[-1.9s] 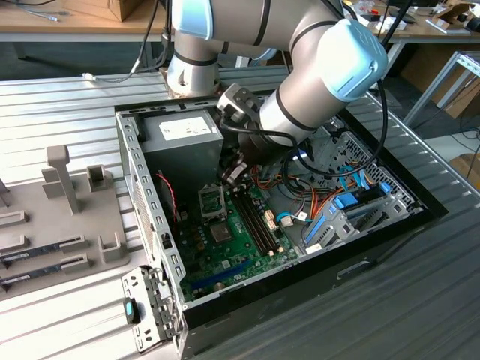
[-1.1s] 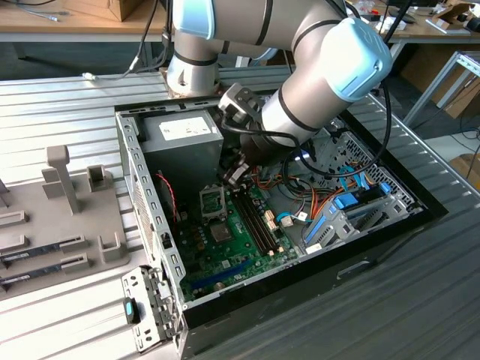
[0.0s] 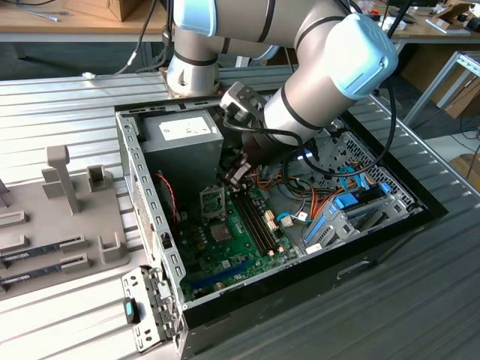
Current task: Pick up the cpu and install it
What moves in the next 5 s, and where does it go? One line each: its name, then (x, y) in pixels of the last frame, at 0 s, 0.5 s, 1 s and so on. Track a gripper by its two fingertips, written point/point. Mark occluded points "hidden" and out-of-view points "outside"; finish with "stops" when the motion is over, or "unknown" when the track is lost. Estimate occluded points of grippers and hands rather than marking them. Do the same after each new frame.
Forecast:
gripper: (225, 181)/(225, 181) (225, 181)/(225, 181) (226, 182)/(226, 183) (227, 184)/(226, 184) (227, 185)/(227, 185) (228, 186)/(227, 186) (228, 187)/(228, 187) (229, 189)/(229, 189) (230, 191)/(230, 191) stops

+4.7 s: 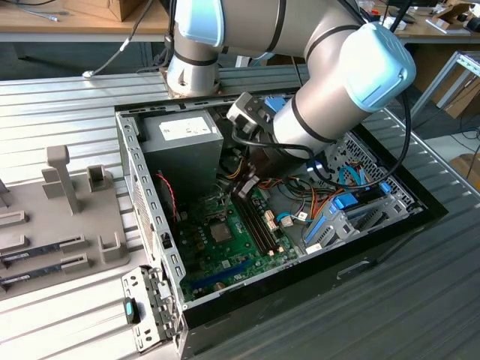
metal CPU socket cover: (215, 209) (216, 211) (217, 218) (220, 232) stops
gripper: (231, 193)/(231, 193) (232, 194)/(231, 194) (233, 197)/(233, 198) (234, 199)/(234, 199) (234, 198)/(234, 199) (238, 196)/(238, 196) (236, 188)/(236, 188) (232, 182)/(231, 182) (227, 181)/(227, 181) (225, 184)/(225, 184) (224, 187)/(224, 187)

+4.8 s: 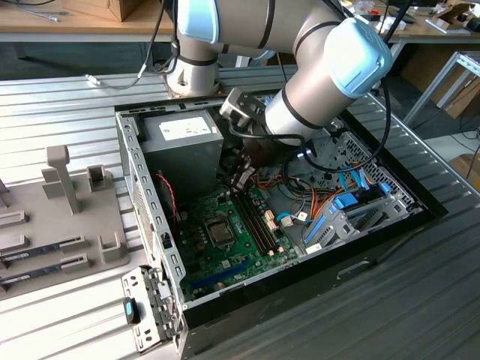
gripper: (224, 186)/(224, 186) (224, 189)/(224, 189) (225, 192)/(225, 192) (227, 198)/(227, 198) (229, 203)/(229, 203) (231, 206)/(231, 207) (236, 206)/(236, 206) (240, 205)/(240, 206) (240, 206)/(240, 206) (240, 206)/(240, 206) (236, 199)/(236, 199)

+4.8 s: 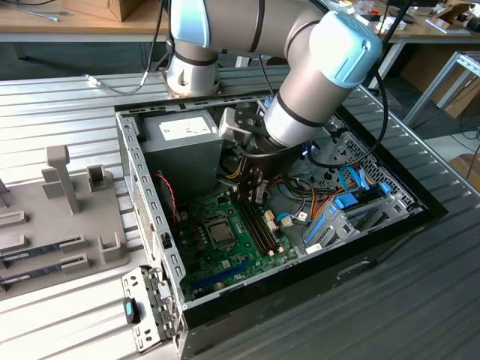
thin metal socket lever: (230, 211) (230, 211) (230, 211) (231, 213) (231, 215) (231, 217) (232, 218) (232, 219) (232, 220) stops
gripper: (238, 203)/(238, 203) (234, 197)/(234, 197) (231, 199)/(231, 200) (229, 206)/(229, 206) (232, 210)/(232, 211) (234, 214)/(234, 214) (236, 219)/(236, 219) (237, 223)/(237, 223) (238, 226)/(238, 226) (238, 230)/(238, 230) (238, 233)/(238, 233)

